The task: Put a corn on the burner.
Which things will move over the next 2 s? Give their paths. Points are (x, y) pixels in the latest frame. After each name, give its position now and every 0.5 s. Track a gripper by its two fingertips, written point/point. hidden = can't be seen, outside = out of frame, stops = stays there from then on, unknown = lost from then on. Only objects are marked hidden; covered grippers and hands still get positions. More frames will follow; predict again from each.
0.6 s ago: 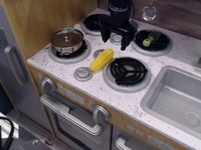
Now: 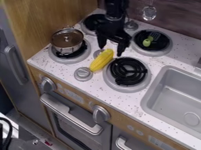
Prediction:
yellow corn cob: (102, 60) (100, 60) (100, 60) (111, 65) (122, 70)
black robot gripper: (101, 49)/(119, 56) (93, 57)/(110, 64) (94, 61)/(106, 66) (103, 66)/(117, 72) (113, 72)/(129, 78)

